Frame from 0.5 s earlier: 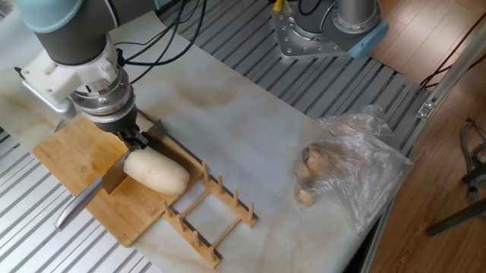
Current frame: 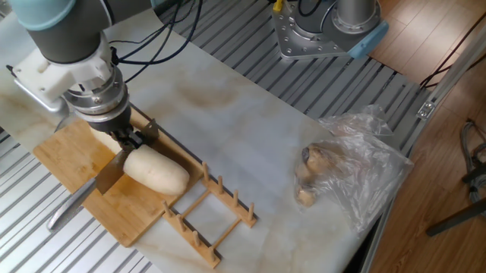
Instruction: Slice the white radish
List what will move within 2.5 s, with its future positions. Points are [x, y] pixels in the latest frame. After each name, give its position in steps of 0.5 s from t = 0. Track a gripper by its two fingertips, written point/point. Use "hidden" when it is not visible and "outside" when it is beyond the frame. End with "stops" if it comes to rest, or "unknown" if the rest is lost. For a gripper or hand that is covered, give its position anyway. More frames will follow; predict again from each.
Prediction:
steel cleaver: [107, 173] [98, 174] [89, 174] [89, 186] [103, 199] [113, 204]
white radish half: [113, 135] [118, 133] [123, 132] [124, 131] [124, 131] hidden
gripper: [129, 143]/[129, 143] [121, 142]/[121, 141] [113, 140]/[112, 139] [112, 144]/[111, 144] [127, 156]/[126, 155] [145, 162]/[145, 162]

